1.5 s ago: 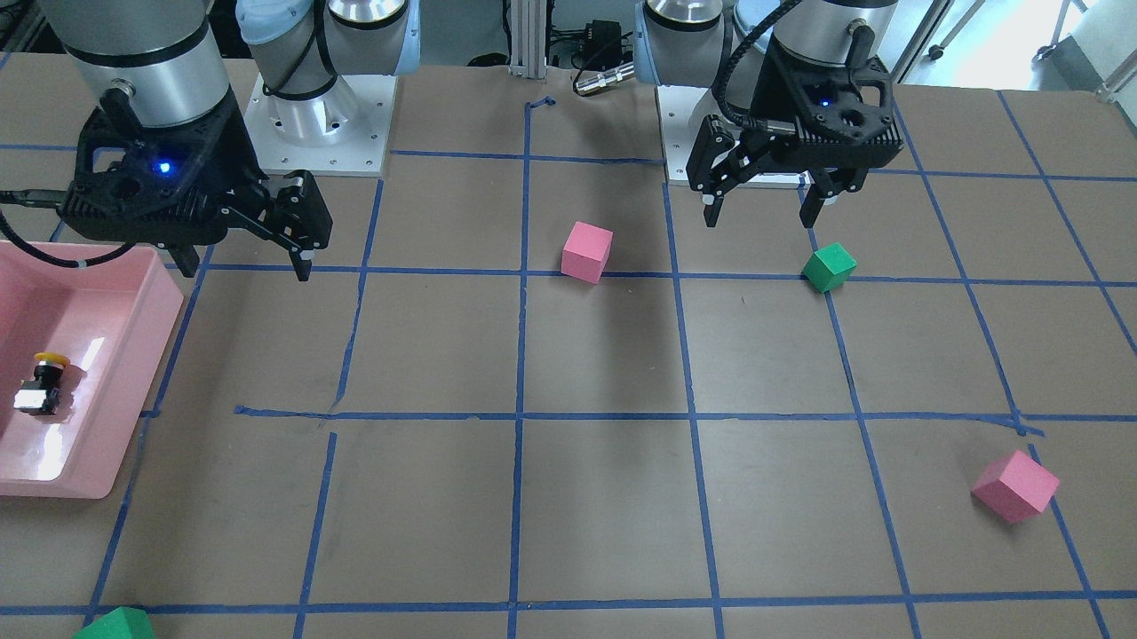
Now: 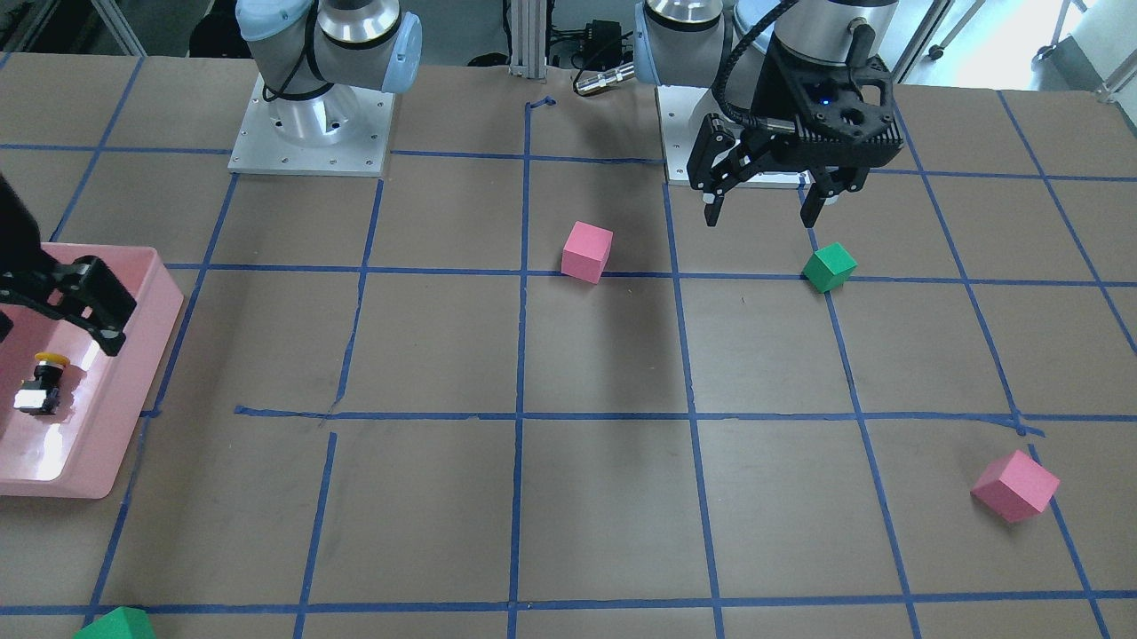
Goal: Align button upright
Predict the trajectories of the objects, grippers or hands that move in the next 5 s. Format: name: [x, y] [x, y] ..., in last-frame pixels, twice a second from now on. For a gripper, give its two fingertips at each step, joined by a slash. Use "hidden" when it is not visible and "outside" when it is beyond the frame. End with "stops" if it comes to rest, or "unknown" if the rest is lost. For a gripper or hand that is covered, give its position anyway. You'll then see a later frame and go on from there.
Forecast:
robot's right gripper: [116, 346]/[13, 334] [9, 380]/outside [46, 384]/outside [57, 379]/outside [55, 376]/outside [40, 373]/outside [45, 397]/outside [65, 398]/[1, 388] [71, 399]/[8, 390] [78, 400]/[16, 392] [79, 400]/[17, 392]

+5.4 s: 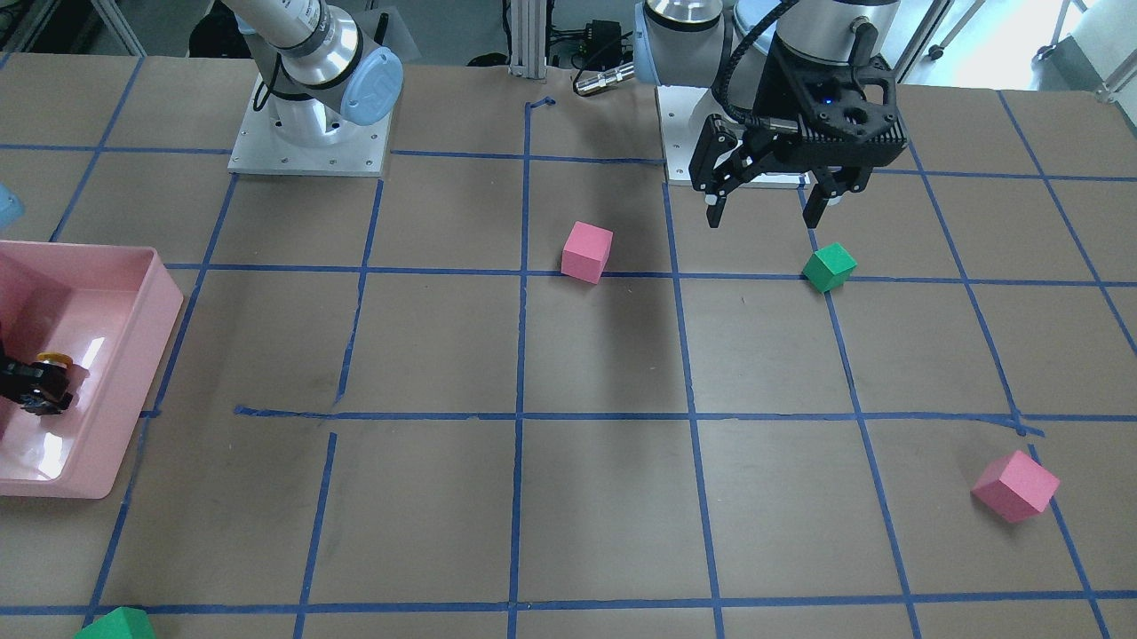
yellow-capped push button: [46, 383] [33, 382] hidden hidden hidden [414, 421] hidden hidden hidden hidden hidden
robot's right gripper: [69, 403]/[28, 398] [52, 404]/[24, 402] [19, 392]/outside outside [132, 386]/[94, 388] [398, 418]/[365, 417] [524, 434]/[495, 430] [553, 439]/[525, 436] [550, 437]/[523, 434] [548, 431]/[521, 428] [547, 425]/[518, 422]

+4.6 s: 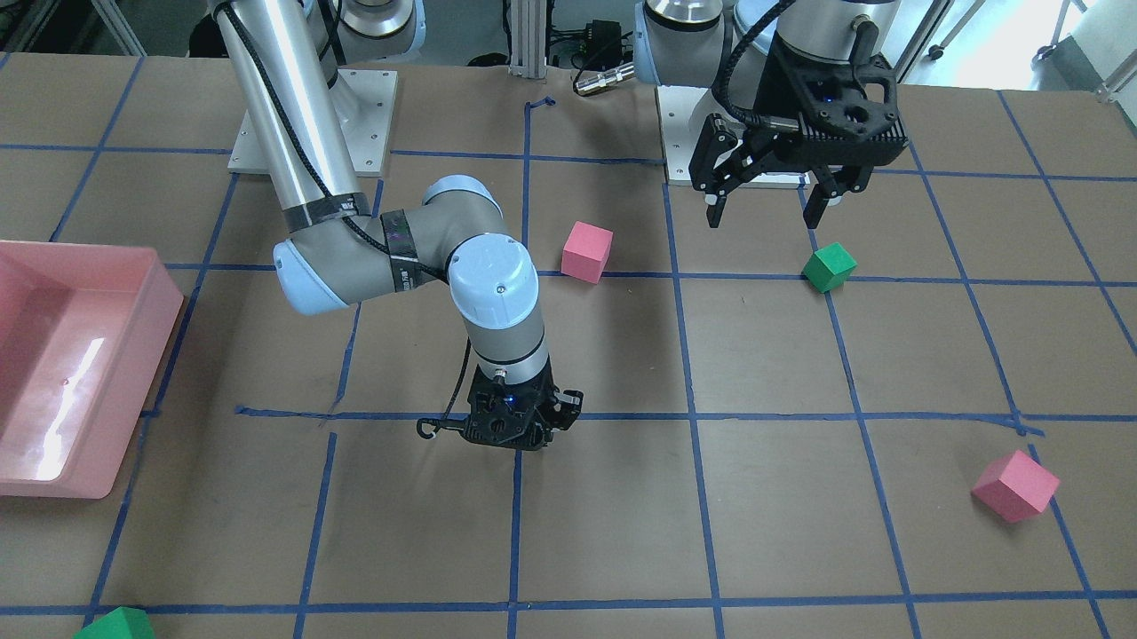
robot's left gripper: [802, 223]/[713, 223] [803, 223]/[714, 223] [808, 216]/[717, 215] [798, 252]/[709, 251] [743, 312]/[661, 308] [671, 345]/[599, 338] [620, 355]/[554, 350] [602, 360]/[538, 357] [585, 369]/[528, 366] [573, 375]/[520, 371] [573, 389]/[524, 386]
robot's right gripper: [548, 430]/[521, 427] [548, 425]/[517, 421] [561, 411]/[496, 405] [453, 373]/[376, 370] [333, 265]/[244, 265] [317, 246]/[224, 246] stops

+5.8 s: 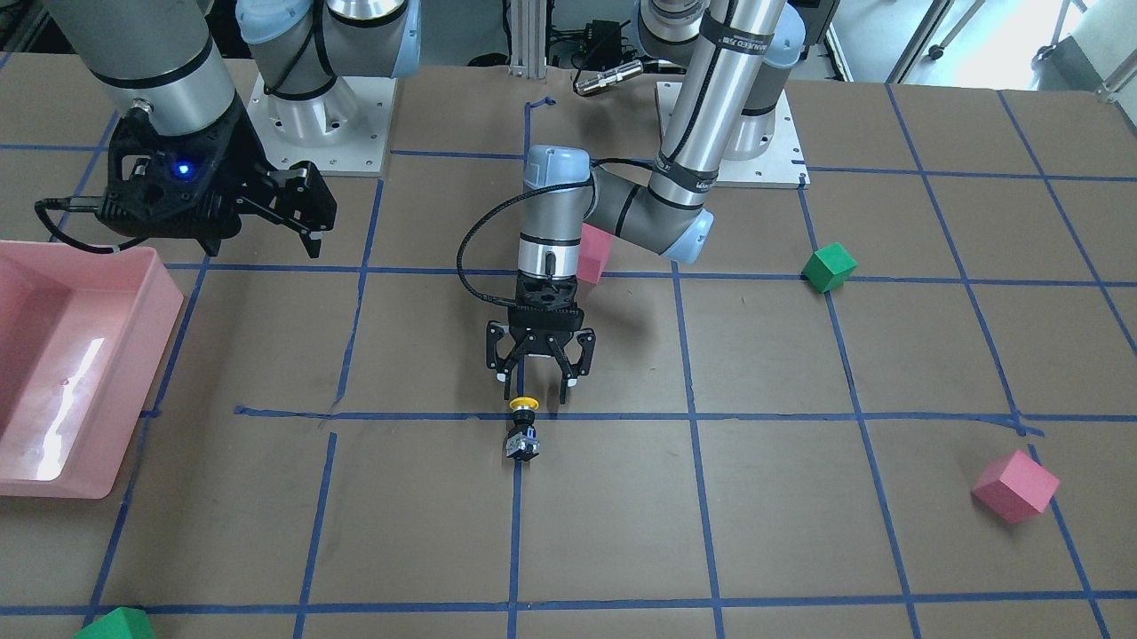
yellow-capped push button: [522, 428] [522, 428] [522, 428] [522, 428] [523, 431] [528, 427] [535, 405] [516, 386] [509, 382] [510, 388] [512, 394]
robot's left gripper: [559, 398]/[508, 395] [558, 398]/[505, 394] [551, 411]/[500, 408] [548, 414]/[502, 411] [537, 417]/[511, 415] [541, 420]/[517, 420] [544, 384]/[521, 388] [517, 352]/[501, 365] [521, 383]/[510, 401] stops

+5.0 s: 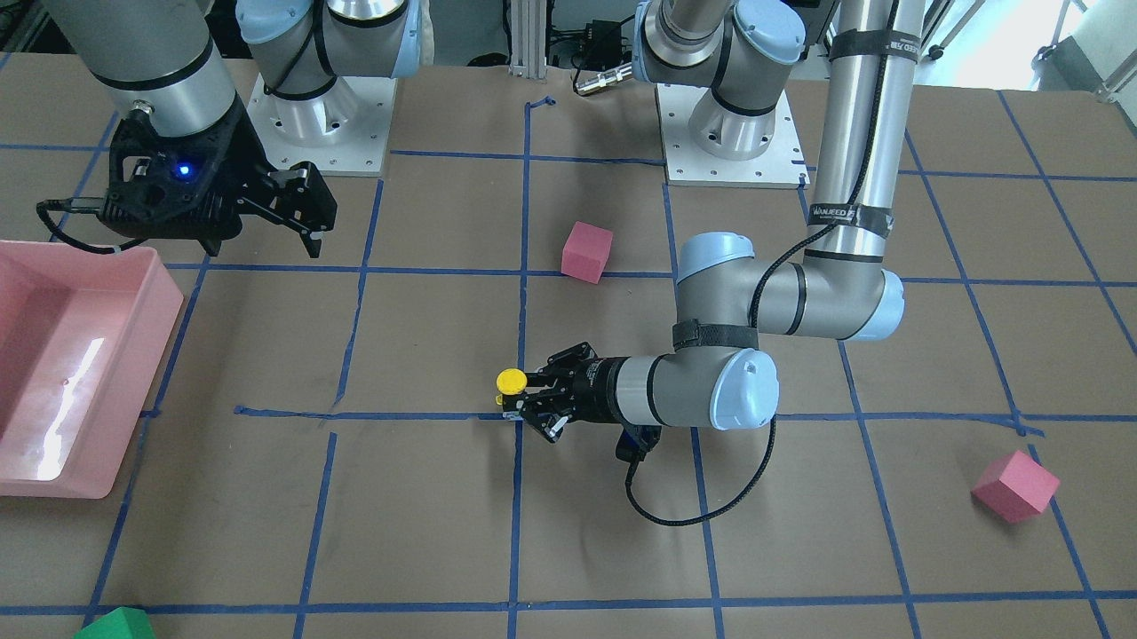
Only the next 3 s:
robot's left gripper: [517, 377]/[507, 396] [519, 378]/[508, 399] [566, 373]/[530, 423] [619, 305]/[563, 339] [701, 215]/[622, 220] [758, 211]/[672, 208] [805, 224]/[716, 224]

